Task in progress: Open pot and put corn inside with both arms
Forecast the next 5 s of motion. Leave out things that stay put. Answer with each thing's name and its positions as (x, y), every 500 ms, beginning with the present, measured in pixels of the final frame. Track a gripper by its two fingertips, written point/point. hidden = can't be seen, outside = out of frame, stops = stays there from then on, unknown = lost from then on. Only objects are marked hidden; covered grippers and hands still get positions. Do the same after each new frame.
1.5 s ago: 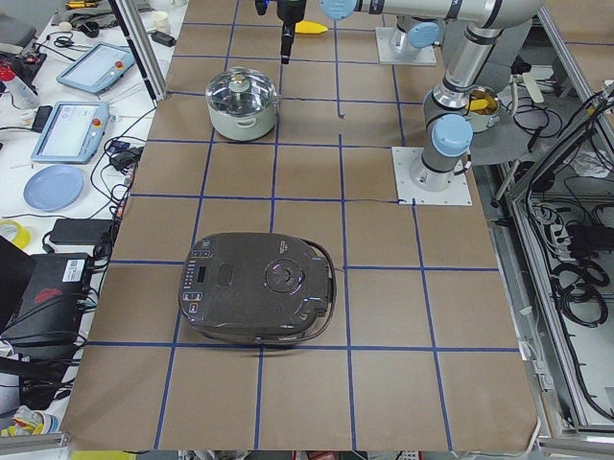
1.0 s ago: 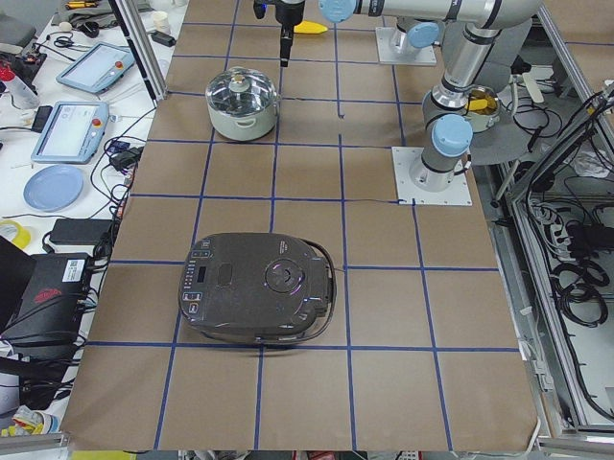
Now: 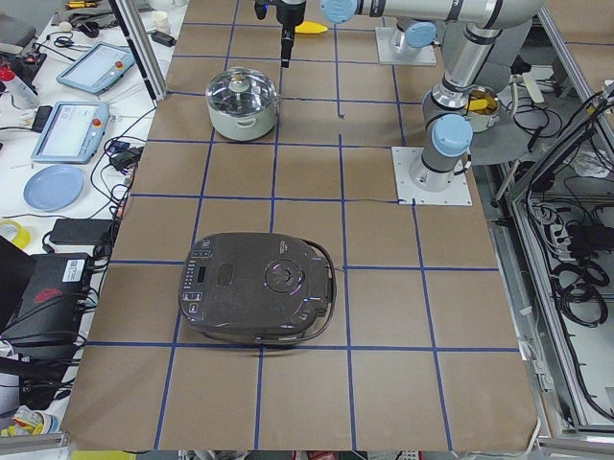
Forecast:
glass pot lid: (241, 90) (241, 90) (241, 90) (241, 90) (241, 90) (241, 90) (241, 90) (238, 87) (232, 82) (232, 102) (236, 136)
left gripper: (285, 68)/(285, 64) (286, 69)/(285, 65) (286, 70)/(286, 66) (273, 73)/(273, 68) (248, 79)/(248, 71) (242, 84)/(242, 77) (236, 90)/(236, 83) (231, 88)/(231, 82) (227, 82)/(227, 76) (228, 101)/(226, 95) (231, 135)/(228, 129)

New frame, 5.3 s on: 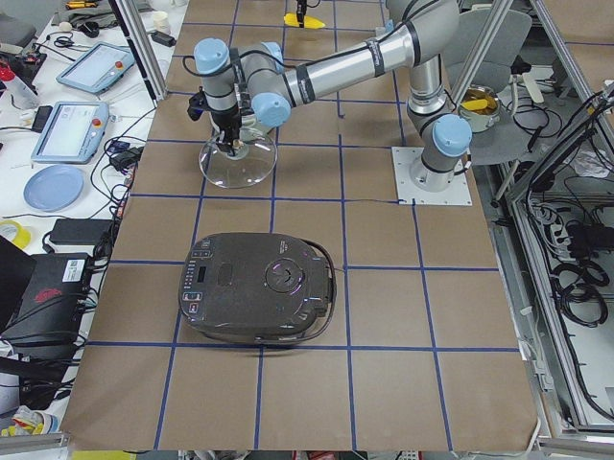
glass pot lid: (238, 157) (252, 187) (257, 191) (261, 195) stops
yellow corn cob: (304, 21) (291, 16) (270, 31) (249, 46) (242, 63) (243, 79) (243, 89) (241, 97) (239, 104) stops
left gripper: (233, 155)/(228, 149) (247, 183)/(241, 177) (248, 172)/(241, 165) (249, 160)/(242, 154) (260, 130)/(254, 123) (275, 89)/(273, 83) (280, 76)/(280, 71) stops
right gripper: (301, 27)/(301, 20) (289, 22)/(289, 15) (269, 36)/(269, 30) (248, 51)/(248, 45) (240, 68)/(240, 61) (240, 87)/(240, 79) outside outside outside outside outside

